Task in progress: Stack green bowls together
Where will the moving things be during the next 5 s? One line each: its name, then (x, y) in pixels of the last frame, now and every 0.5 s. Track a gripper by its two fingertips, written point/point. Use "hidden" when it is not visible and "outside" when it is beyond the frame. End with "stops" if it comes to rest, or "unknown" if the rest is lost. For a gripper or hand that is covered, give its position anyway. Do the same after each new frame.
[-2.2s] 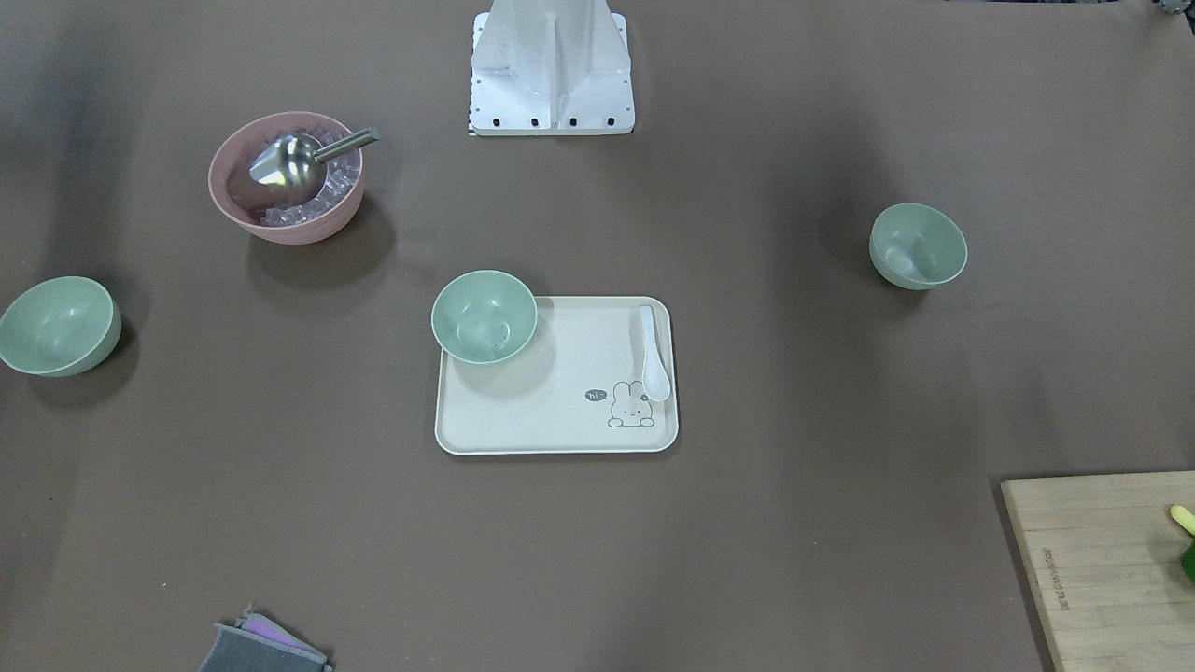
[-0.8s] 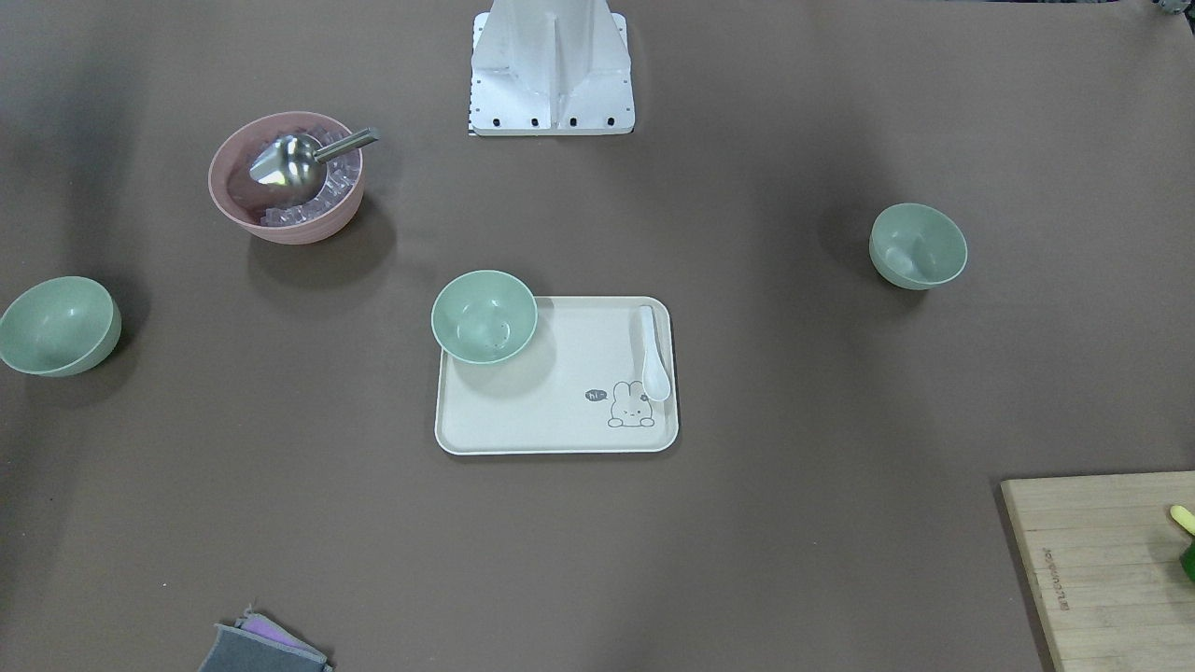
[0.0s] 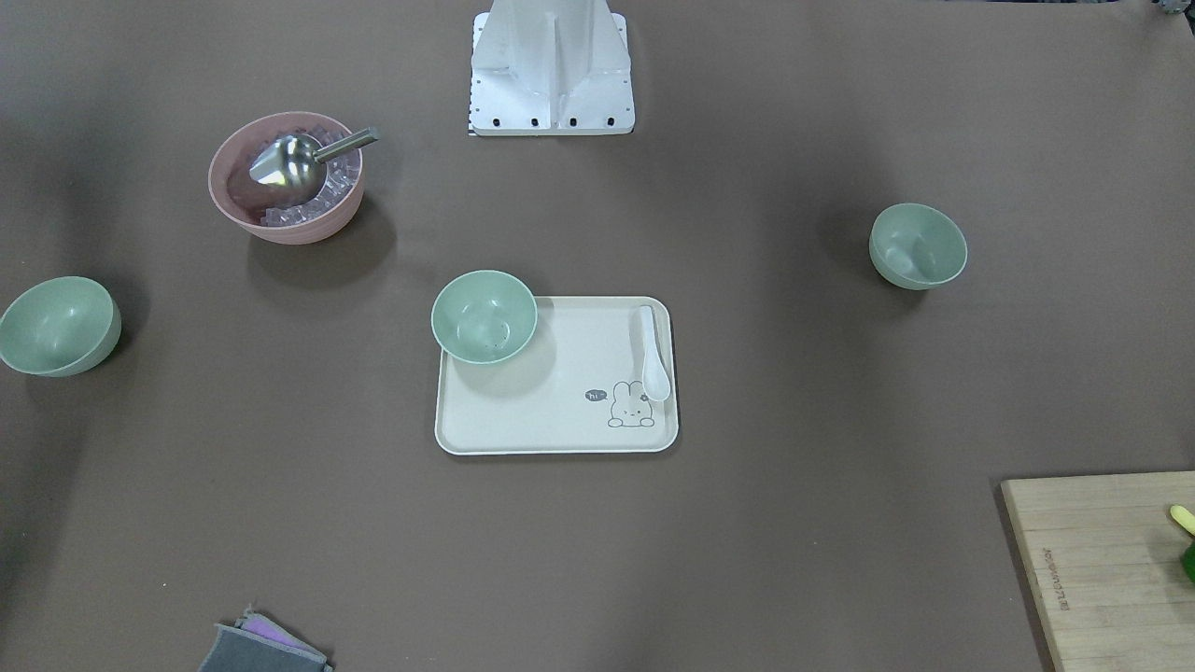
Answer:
green bowl: (919, 246) (919, 246) (919, 246) (919, 246) (919, 246) (919, 246) (919, 246) (919, 246) (905, 247) (886, 248) (865, 248)
robot's left gripper: outside outside/(1166, 234) (1124, 266)/(1056, 240) (1037, 263)/(974, 246) (1007, 259)/(955, 245) (976, 259)/(954, 252) (974, 260)/(958, 256) (972, 263)/(960, 259) (963, 262)/(957, 260) (944, 259)/(941, 259) (879, 266)/(876, 265)

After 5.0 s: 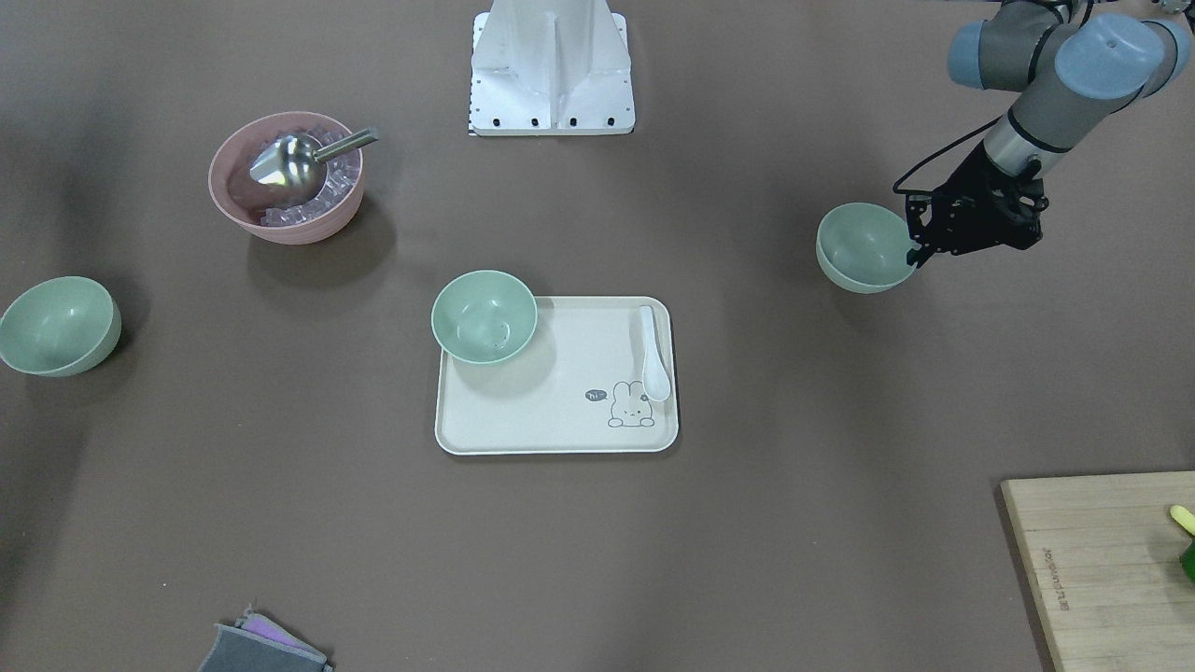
green bowl: (866, 248) (681, 240) (564, 261) (485, 283) (484, 299) (484, 312) (483, 304) stops
robot's left gripper: (880, 266)/(877, 265) (736, 254)/(733, 253) (591, 258)/(588, 258) (537, 290)/(534, 290) (534, 311)/(531, 311) (542, 310)/(540, 310) (539, 306)/(536, 306) (542, 305)/(529, 304) (571, 288)/(511, 279) (732, 260)/(660, 240) (1008, 286)/(931, 252)

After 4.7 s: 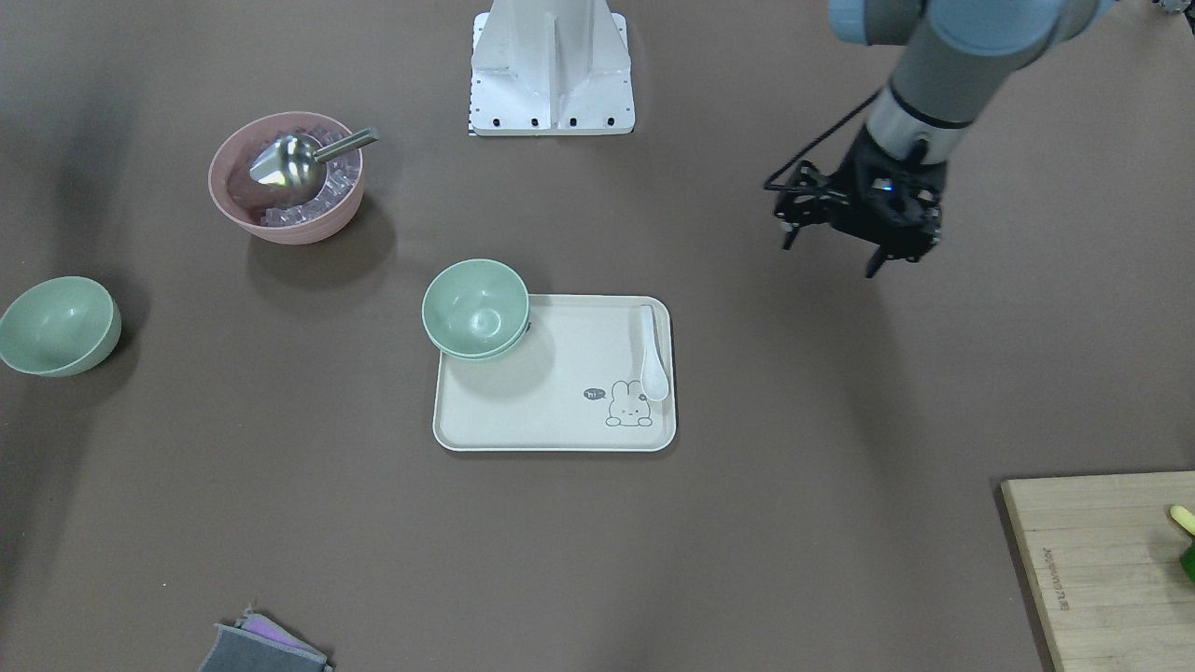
green bowl: (60, 327) (60, 327) (60, 327) (60, 327) (60, 327) (60, 327) (60, 327) (61, 333) (63, 341) (80, 339) (105, 332)
robot's left gripper: (843, 269)/(769, 244) (1133, 287)/(1054, 251) outside/(1193, 233) outside/(1191, 218) stops
robot's right gripper: outside outside outside outside (22, 310)/outside (21, 316)/outside (17, 318)/outside (9, 325)/outside (11, 338)/(8, 338) (11, 352)/(8, 352) (59, 333)/(55, 333)

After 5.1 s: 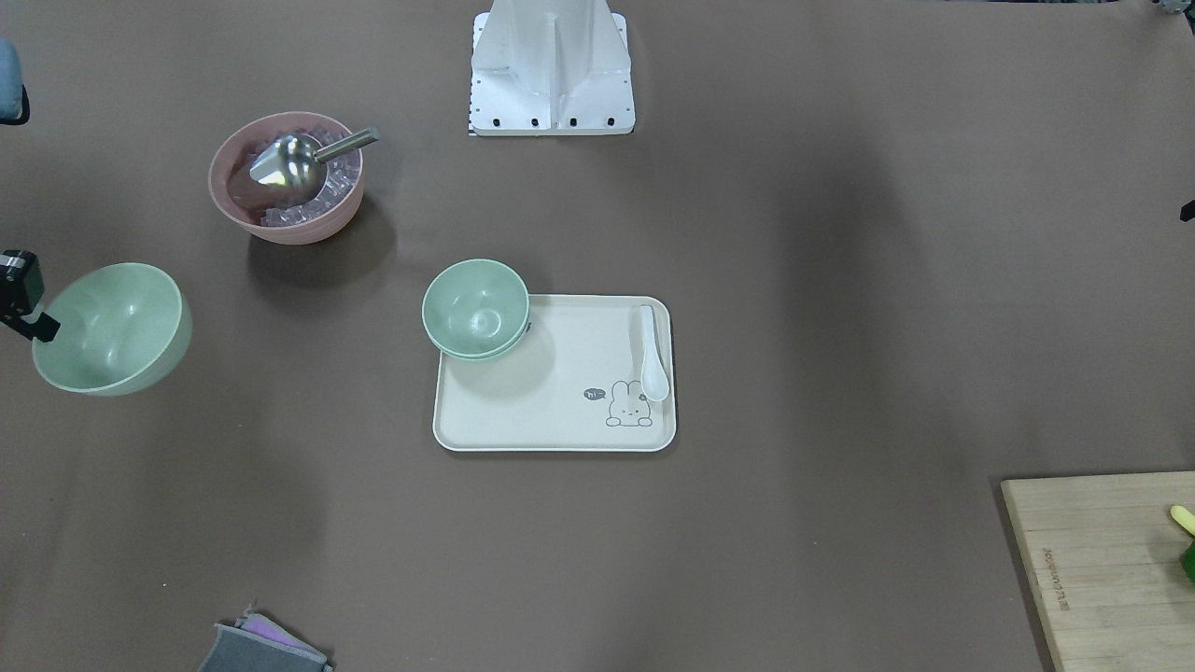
green bowl: (112, 330) (314, 311) (406, 302) (439, 299) (466, 297) (472, 300) stops
robot's right gripper: (93, 322)/(89, 322) (288, 302)/(285, 302) (387, 284)/(384, 283) (416, 276)/(413, 275) (417, 284)/(414, 283) (425, 287)/(422, 286) (429, 285)/(426, 284) (428, 287)/(426, 286) (435, 294)/(413, 288) (428, 310)/(365, 296) (365, 335)/(292, 321)

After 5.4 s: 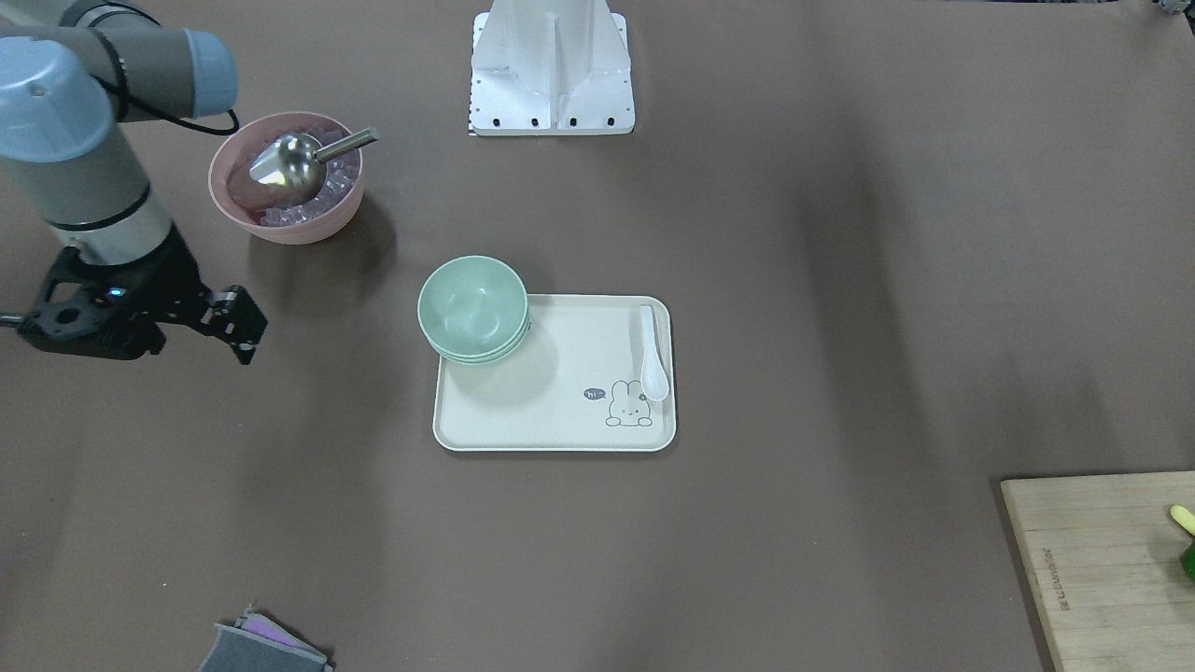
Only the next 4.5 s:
robot's right gripper: (248, 357)/(165, 348) (24, 349)/outside outside outside outside outside outside outside stops

